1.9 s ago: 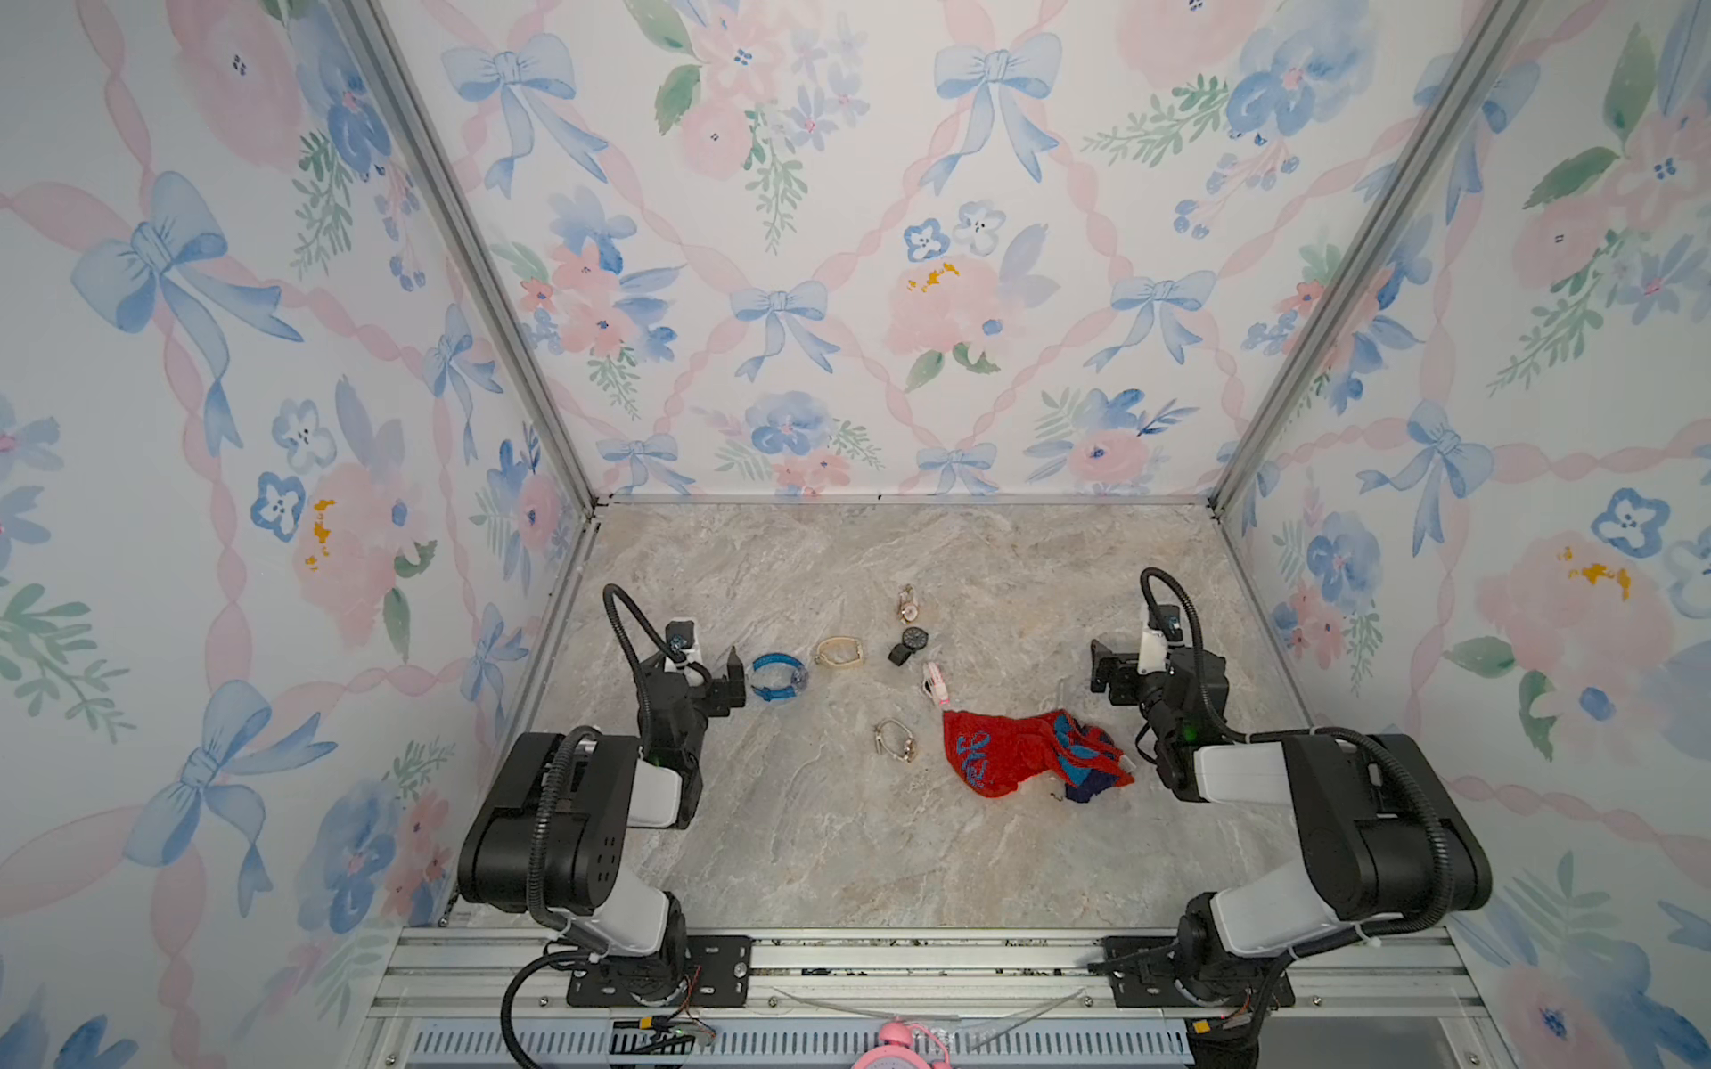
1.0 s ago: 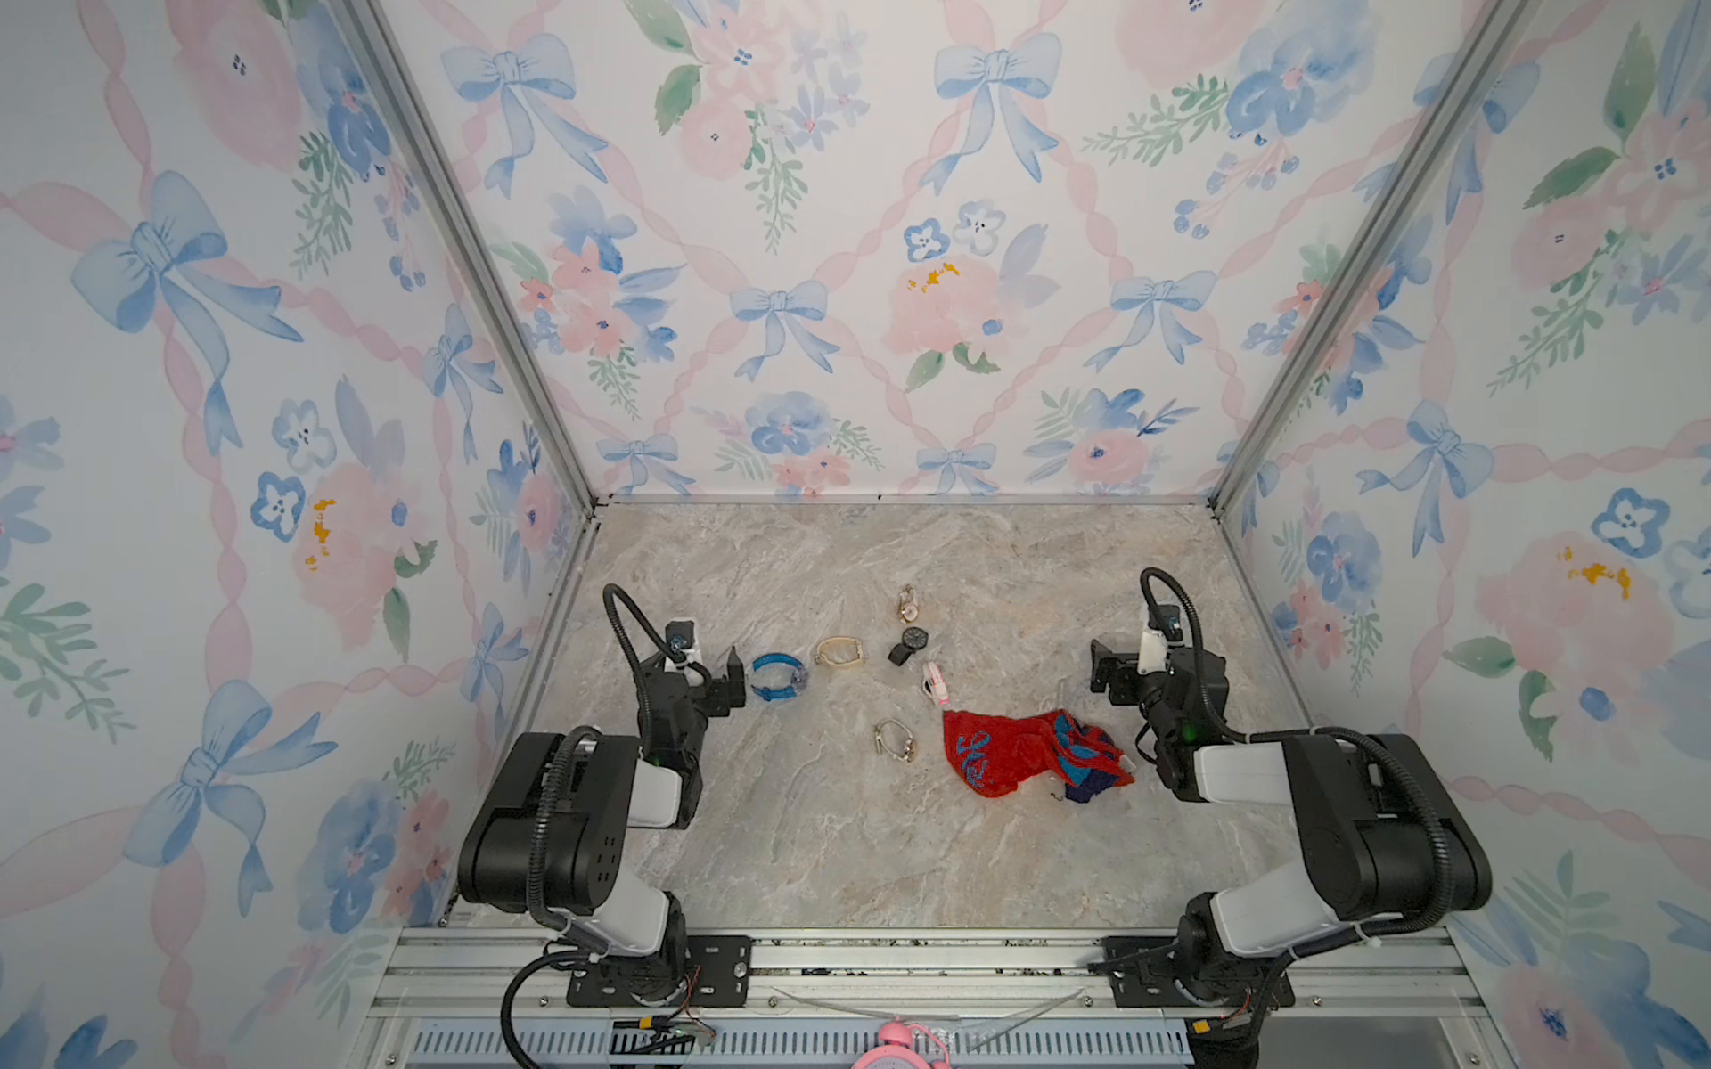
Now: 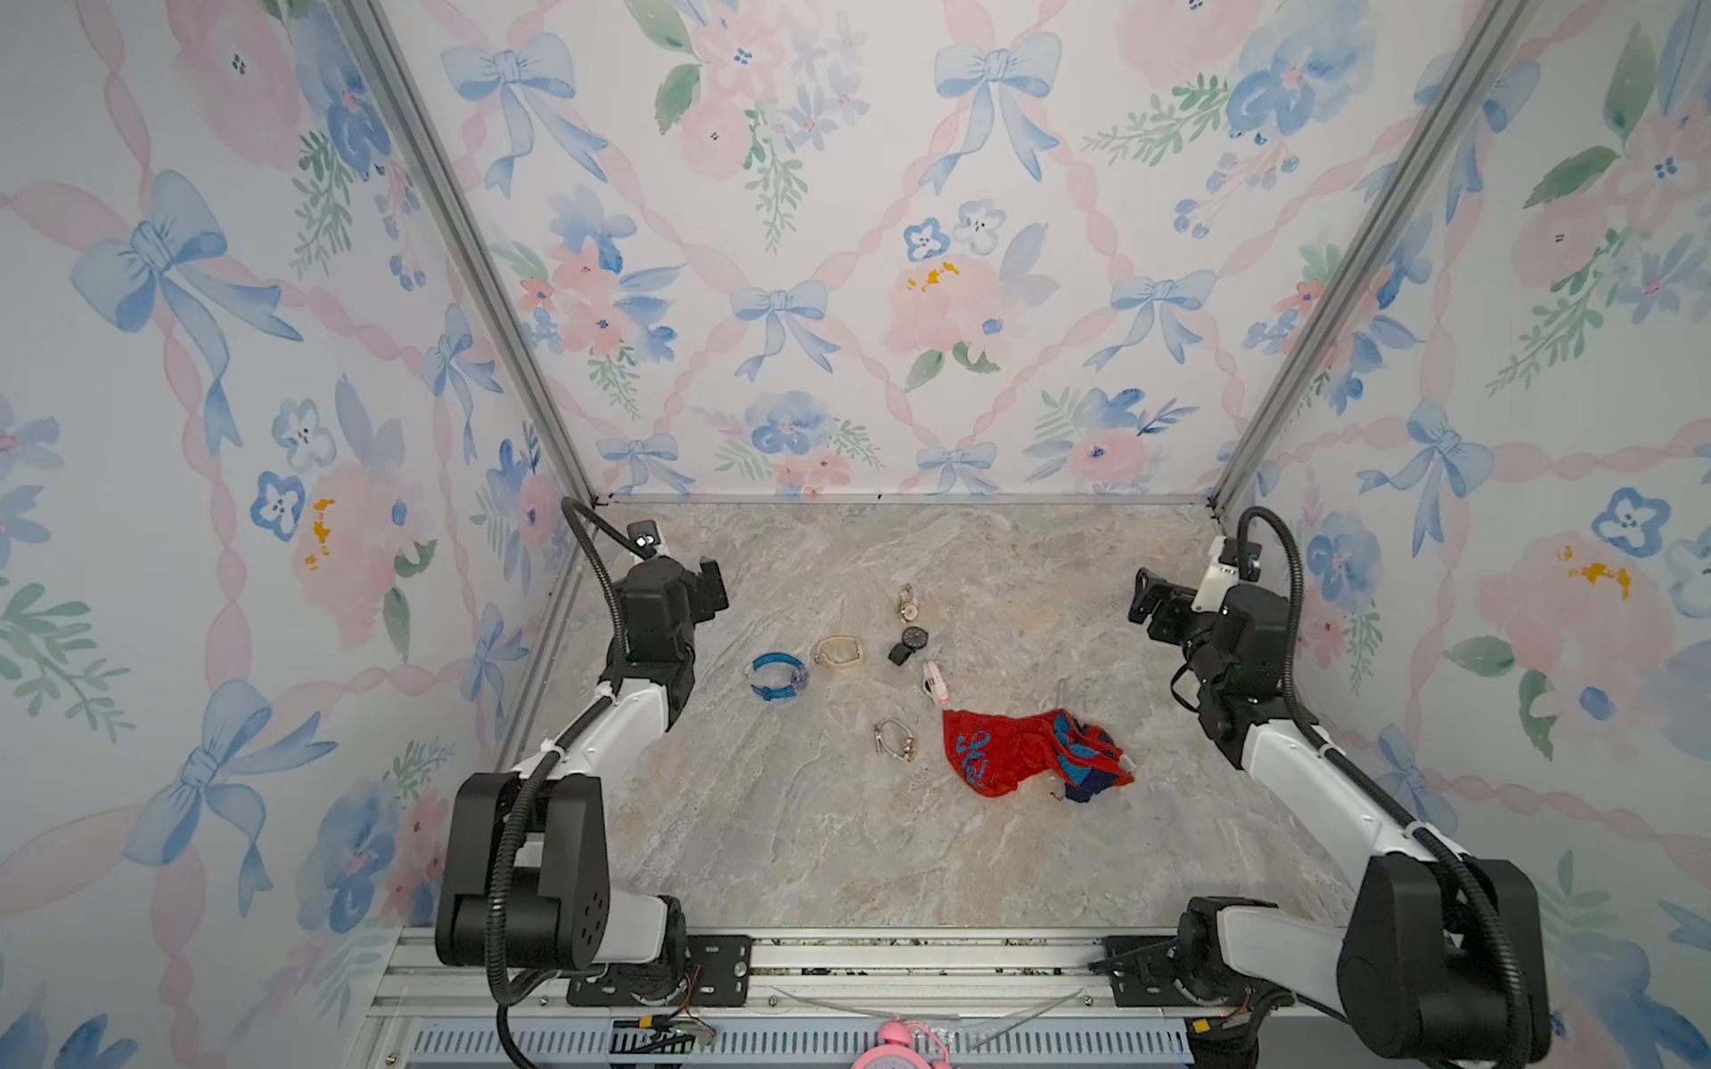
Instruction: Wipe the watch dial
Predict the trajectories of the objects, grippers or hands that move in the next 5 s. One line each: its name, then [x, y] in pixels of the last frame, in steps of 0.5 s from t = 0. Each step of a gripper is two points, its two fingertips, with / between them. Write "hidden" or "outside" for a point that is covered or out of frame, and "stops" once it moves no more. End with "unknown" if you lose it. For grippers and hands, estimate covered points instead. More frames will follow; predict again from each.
robot's left gripper: [637, 578]/[703, 562] [824, 626]/[880, 633] [913, 657]/[964, 664] [931, 667]/[963, 670] [929, 678]/[957, 681] [929, 681]/[952, 684] [930, 685]/[946, 687] [930, 689]/[935, 690] [914, 651]/[918, 650] [932, 661]/[934, 659] [950, 676]/[951, 675]
robot's right gripper: [1141, 573]/[1206, 589] [1035, 644]/[1096, 647] [1068, 672]/[1123, 688] [1067, 679]/[1120, 697] [1063, 680]/[1113, 698] [1062, 681]/[1112, 699] [1062, 683]/[1112, 701] [1062, 684]/[1112, 701] [1023, 707]/[1076, 709] [995, 710]/[1036, 708] [963, 653]/[979, 661]

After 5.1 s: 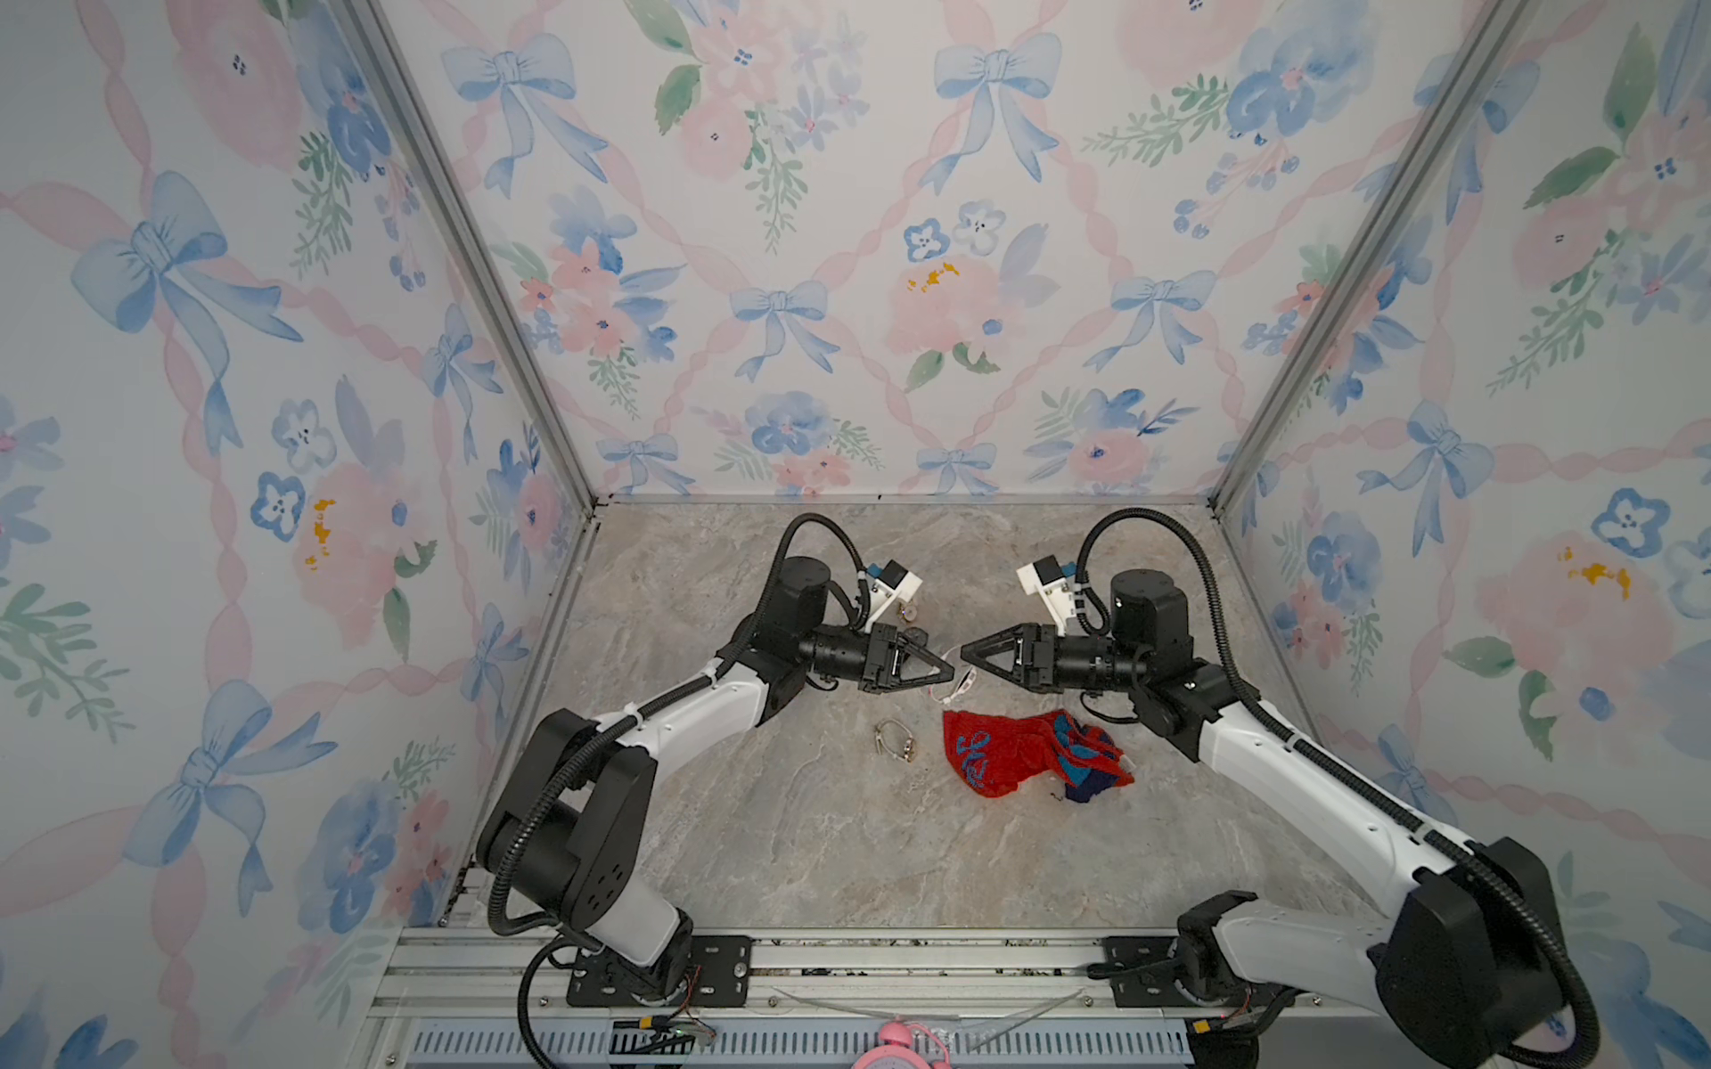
robot's left gripper: [950, 677]/[951, 676] [953, 683]/[953, 683] [951, 691]/[952, 690] [935, 676]/[945, 671] [956, 718]/[974, 755] [960, 718]/[970, 757] [978, 699]/[983, 726] [958, 704]/[962, 726] [873, 649]/[893, 668] [858, 678]/[880, 696] [885, 697]/[907, 720]
robot's right gripper: [963, 653]/[973, 659] [960, 654]/[963, 657] [959, 662]/[961, 664] [973, 660]/[975, 662] [1007, 671]/[1009, 673] [992, 682]/[994, 683] [986, 681]/[989, 682] [985, 681]/[988, 682] [943, 710]/[977, 722] [928, 690]/[947, 697] [939, 692]/[943, 693]

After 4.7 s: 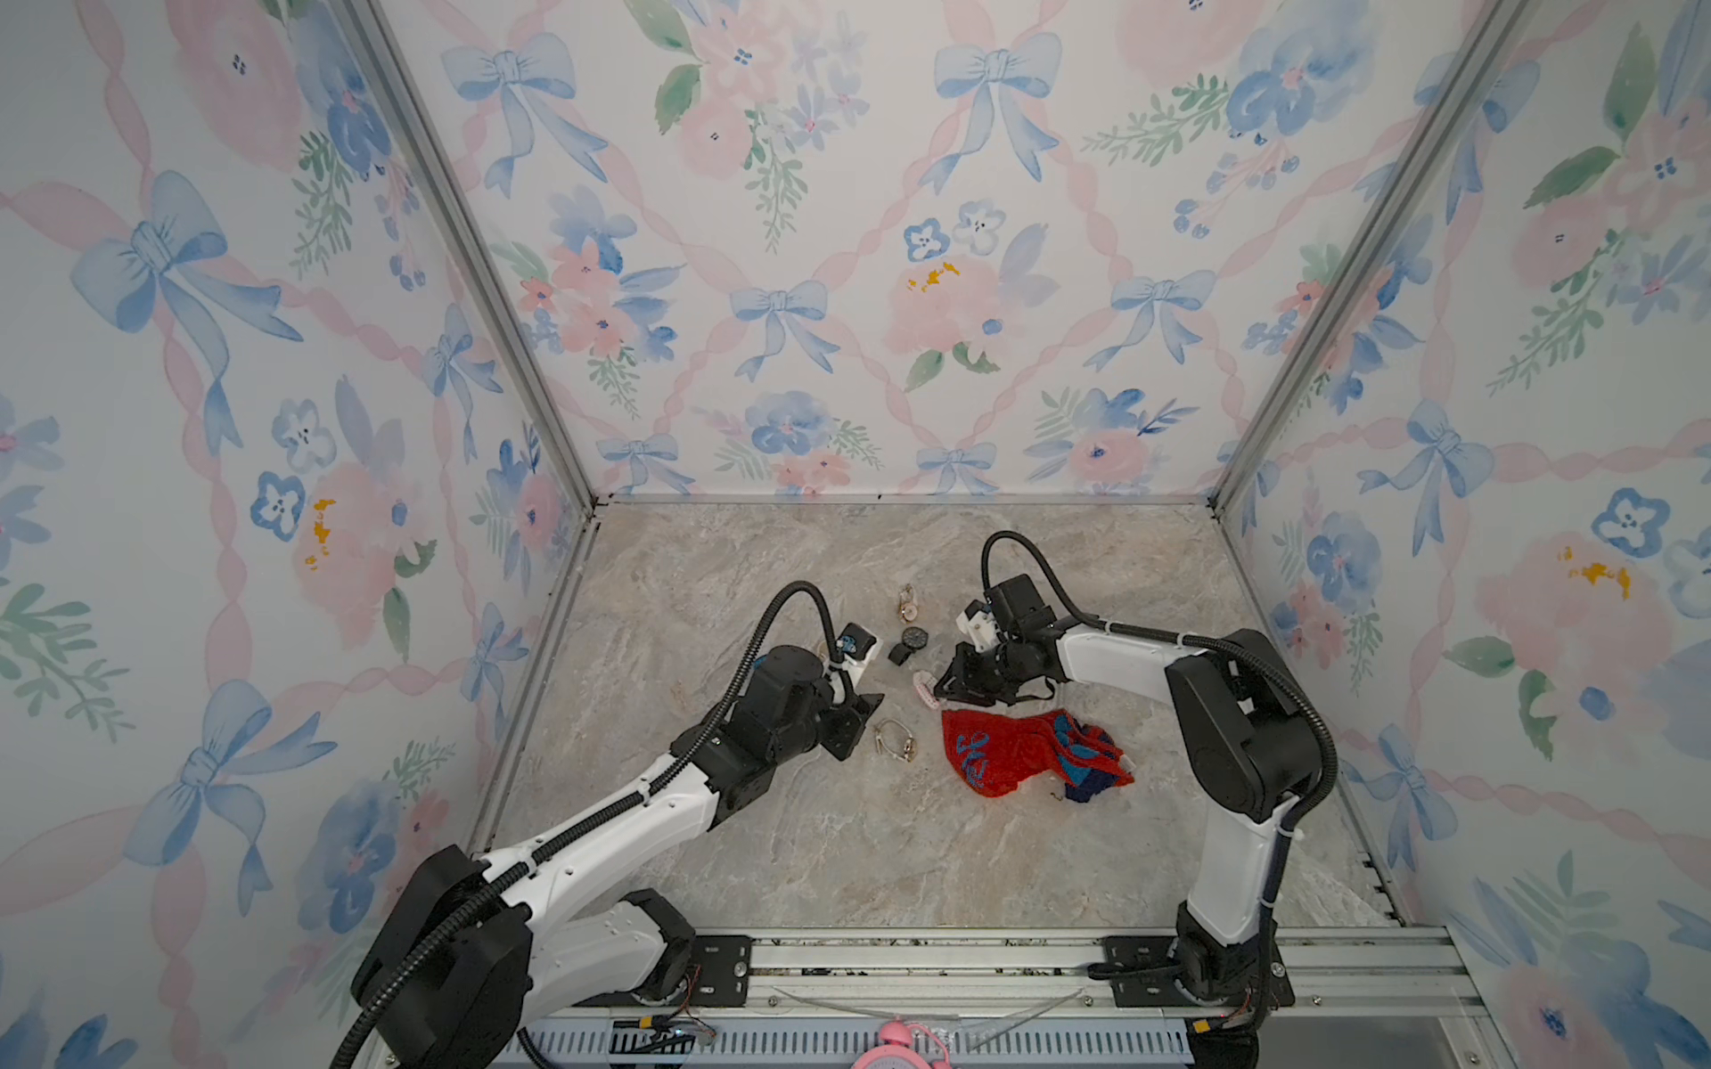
pale pink watch: [928, 687] hidden hidden hidden hidden hidden [914, 639] [900, 655] [901, 681] [941, 698] [953, 702]
robot's left gripper: [859, 681]/[881, 698] [910, 698]/[931, 723] [929, 694]/[949, 720] [925, 702]/[945, 723] [926, 709]/[936, 720] [935, 706]/[939, 710] [921, 698]/[922, 698] [877, 692]/[878, 692] [897, 699]/[898, 699] [945, 726]/[946, 727] [962, 721]/[962, 722]
robot's right gripper: [935, 693]/[941, 696] [933, 688]/[949, 691] [976, 668]/[1001, 675] [1015, 687]/[1039, 696] [1015, 687]/[1039, 696] [1002, 707]/[1028, 712] [988, 740]/[1024, 736] [957, 766]/[982, 755] [992, 722]/[993, 722] [991, 695]/[992, 695] [964, 702]/[965, 702]

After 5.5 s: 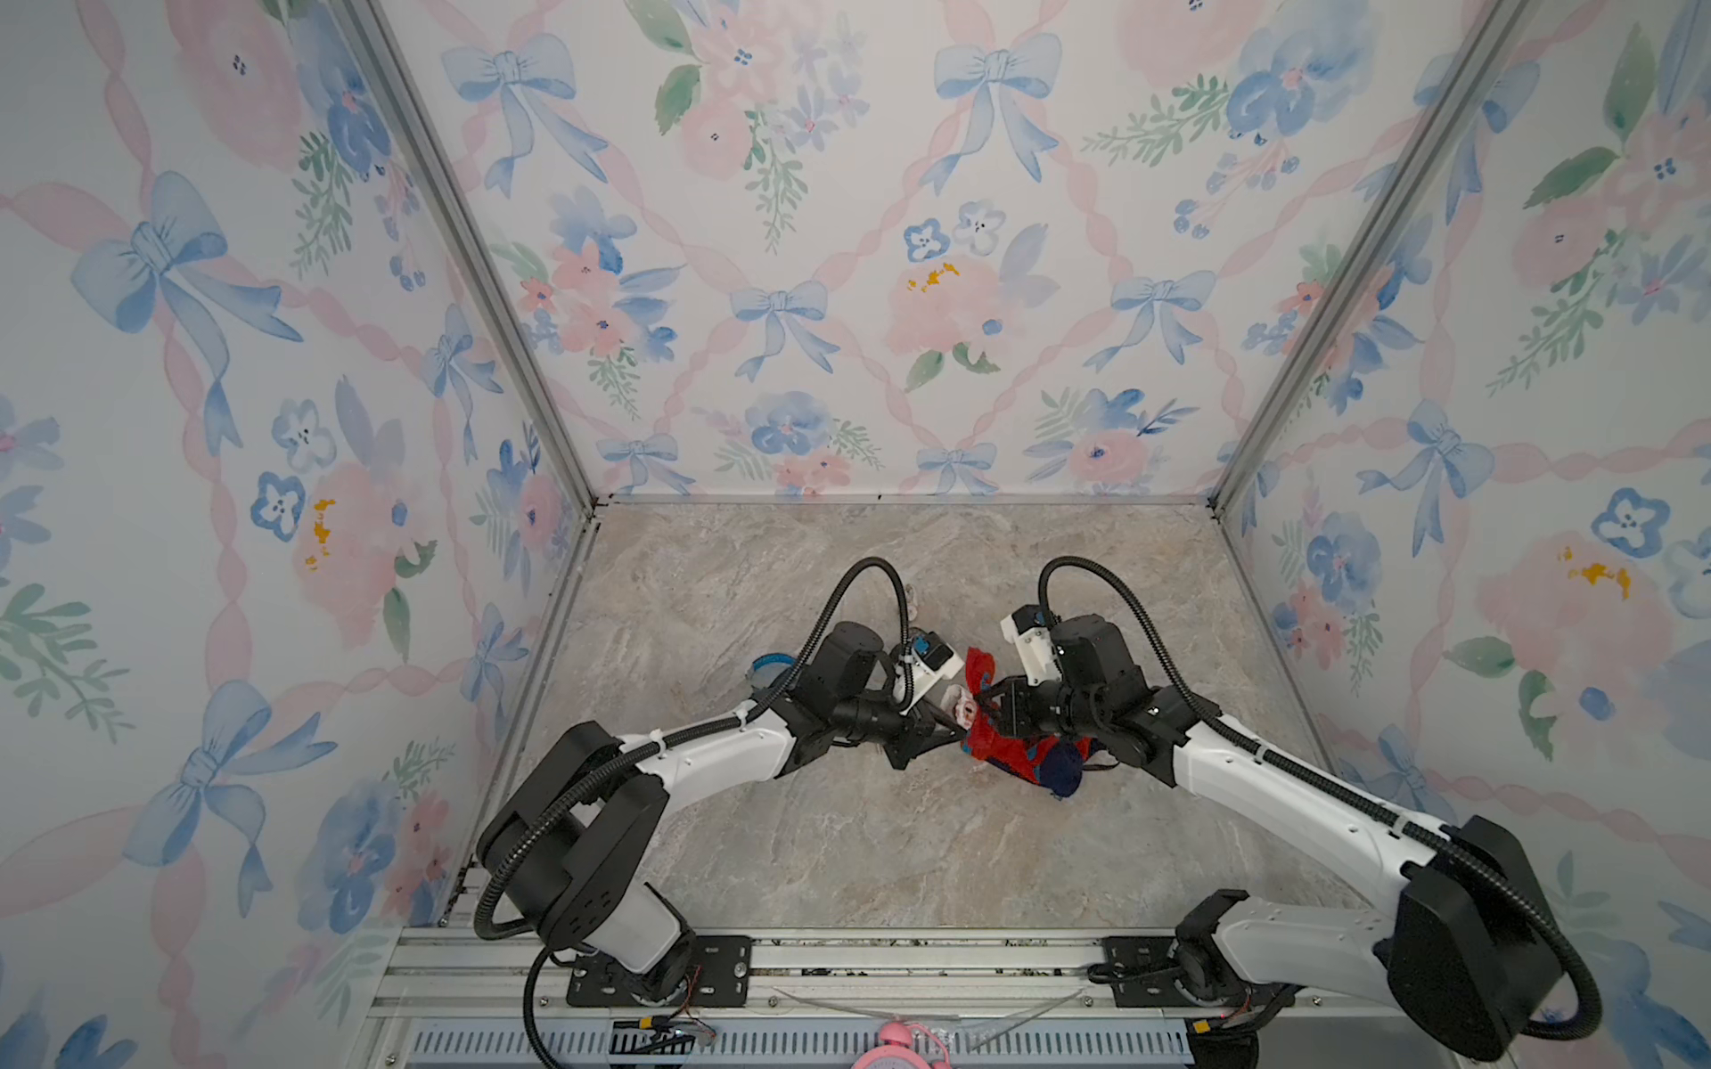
robot's right gripper: [979, 700]/[980, 700] [1014, 678]/[1015, 678] [1000, 704]/[1001, 704] [963, 716]/[964, 716] [949, 717]/[950, 717] [948, 715]/[950, 715] [954, 712]/[955, 712] [949, 718]/[950, 717] [945, 725]/[947, 724] [952, 714]/[954, 713] [938, 726]/[940, 725]

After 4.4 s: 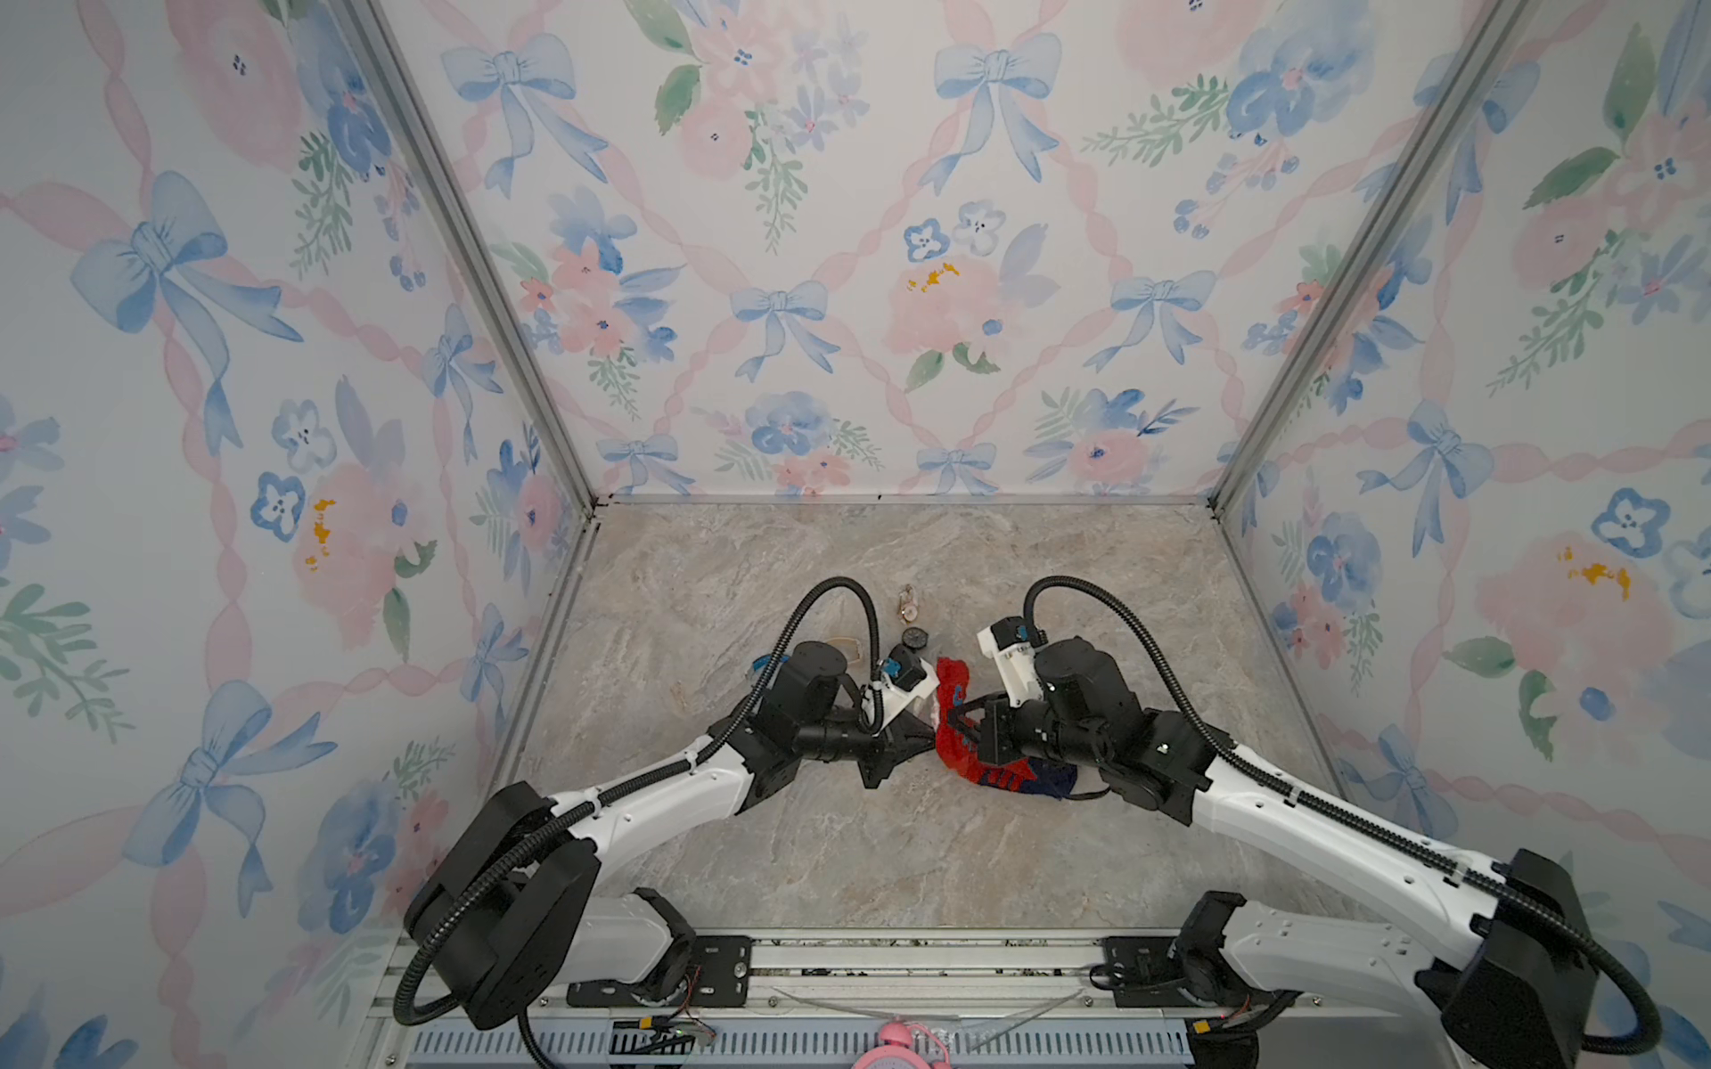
robot's right gripper: [952, 714]/[954, 714] [939, 729]/[940, 729] [954, 720]/[956, 720] [946, 723]/[947, 722] [941, 721]/[942, 721] [1003, 696]/[1004, 696] [1019, 699]/[1021, 699] [1018, 695]/[1020, 695] [983, 709]/[985, 709] stops

